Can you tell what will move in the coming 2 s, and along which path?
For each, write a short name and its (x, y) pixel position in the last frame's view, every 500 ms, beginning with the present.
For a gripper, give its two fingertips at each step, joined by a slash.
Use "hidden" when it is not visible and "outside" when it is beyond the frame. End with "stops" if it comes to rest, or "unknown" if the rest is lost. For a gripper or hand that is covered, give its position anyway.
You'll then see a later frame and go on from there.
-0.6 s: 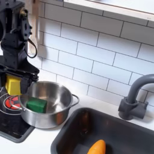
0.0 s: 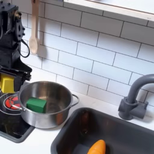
yellow block: (7, 83) (5, 84) (3, 88) (2, 92) (0, 96)
gripper: (0, 79)/(16, 83) outside/(12, 82) outside/(6, 83) outside/(5, 82) outside/(7, 82)

